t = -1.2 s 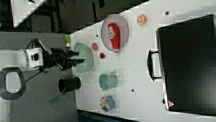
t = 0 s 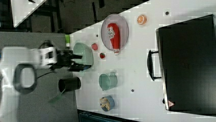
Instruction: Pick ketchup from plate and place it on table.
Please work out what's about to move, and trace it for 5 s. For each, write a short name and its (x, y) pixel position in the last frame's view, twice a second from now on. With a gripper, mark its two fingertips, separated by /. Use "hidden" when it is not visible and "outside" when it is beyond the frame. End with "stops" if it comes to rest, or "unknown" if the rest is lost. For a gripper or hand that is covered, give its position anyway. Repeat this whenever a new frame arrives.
red ketchup bottle: (114, 37) (114, 37) (114, 37) (114, 37) (114, 37) (114, 37) (106, 36) (95, 36) (84, 35) (93, 45) (106, 56)
black robot gripper: (91, 67)/(83, 57) (100, 58)/(94, 53) (109, 50)/(104, 49) (116, 44)/(112, 43) (118, 42)/(113, 41) (119, 40)/(115, 39) (112, 39)/(108, 39) (102, 39)/(97, 39) (91, 39)/(86, 39) (99, 50)/(94, 48) (111, 62)/(105, 60)

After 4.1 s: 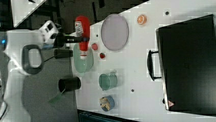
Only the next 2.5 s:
red ketchup bottle: (83, 35) (95, 47) (108, 58) (120, 69) (128, 72) (134, 74)
black robot gripper: (89, 39)/(85, 39) (101, 52)/(96, 50) (113, 64)/(107, 62) (124, 75)/(116, 72) (128, 77)/(119, 72) (130, 79)/(121, 72)

